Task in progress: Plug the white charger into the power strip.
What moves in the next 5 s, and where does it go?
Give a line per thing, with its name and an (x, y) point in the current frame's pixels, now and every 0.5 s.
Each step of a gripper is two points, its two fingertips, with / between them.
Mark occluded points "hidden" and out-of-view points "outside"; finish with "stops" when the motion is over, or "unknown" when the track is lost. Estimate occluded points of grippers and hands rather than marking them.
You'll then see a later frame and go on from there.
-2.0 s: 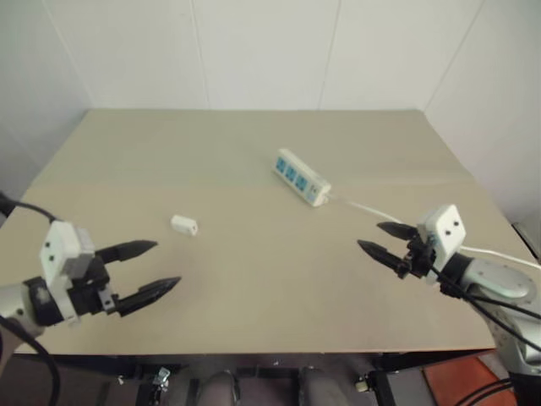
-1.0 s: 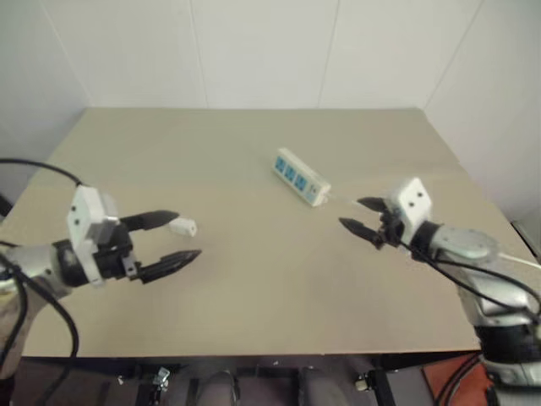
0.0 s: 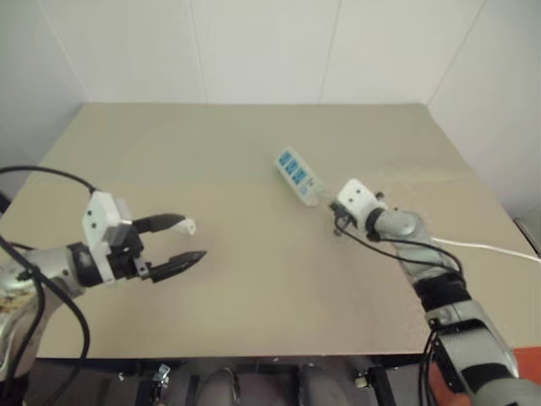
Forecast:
white power strip with blue sockets: (300, 176) (291, 211) (298, 219) (297, 219) (296, 220) (290, 220) (281, 220) (276, 221) (266, 244) (258, 257) (252, 268)
left gripper: (186, 217)/(207, 251) (192, 211)/(212, 246) (195, 214)/(214, 250) (195, 216)/(213, 251) (194, 216)/(212, 251) (194, 216)/(211, 251) (189, 213)/(206, 249) (184, 210)/(200, 247) (177, 208)/(185, 242) (175, 212)/(170, 239) (176, 217)/(159, 240)
right gripper: (334, 198)/(327, 203) (331, 238)/(325, 243) (359, 241)/(341, 270) (351, 232)/(328, 255) (333, 229)/(306, 246) (316, 224)/(287, 238) (311, 221)/(285, 238) (310, 219)/(287, 241) (299, 234)/(284, 262) (290, 244)/(279, 275) (283, 253)/(275, 286)

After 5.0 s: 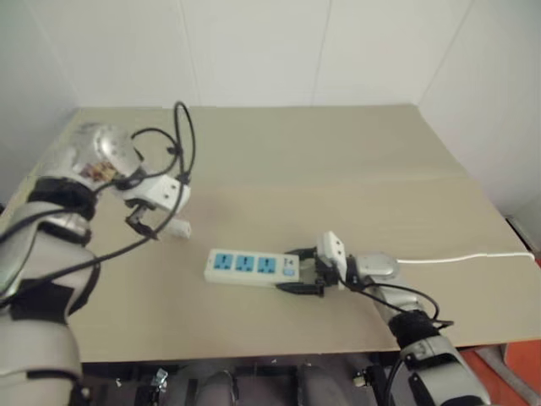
white charger: (177, 227) (179, 226) (179, 226) (183, 225) (186, 221) (236, 191) (264, 217) (265, 245) (266, 258) (268, 262) (269, 264)
left gripper: (176, 217)/(159, 240) (184, 221)/(170, 243) (187, 222)/(177, 244) (188, 222)/(180, 239) (193, 219)/(188, 233) (243, 185)/(245, 202) (274, 206)/(279, 222) (273, 235)/(279, 252) (273, 249)/(278, 265) (275, 252)/(280, 268) (274, 254)/(280, 270)

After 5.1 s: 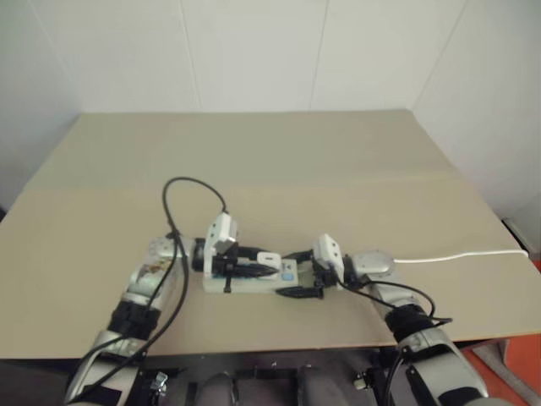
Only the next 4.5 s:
left gripper: (274, 255)/(280, 271) (274, 256)/(279, 272) (272, 258)/(278, 274) (269, 261)/(276, 278) (267, 262)/(274, 280) (261, 261)/(266, 286) (240, 256)/(238, 295) (189, 252)/(190, 292) (160, 251)/(168, 292) (160, 250)/(169, 290)
right gripper: (281, 257)/(275, 291) (281, 257)/(275, 291) (280, 258)/(274, 292) (279, 259)/(273, 293) (278, 259)/(272, 293) (278, 259)/(273, 293) (285, 259)/(281, 295) (328, 257)/(323, 290) (365, 246)/(354, 280) (369, 242)/(357, 274)

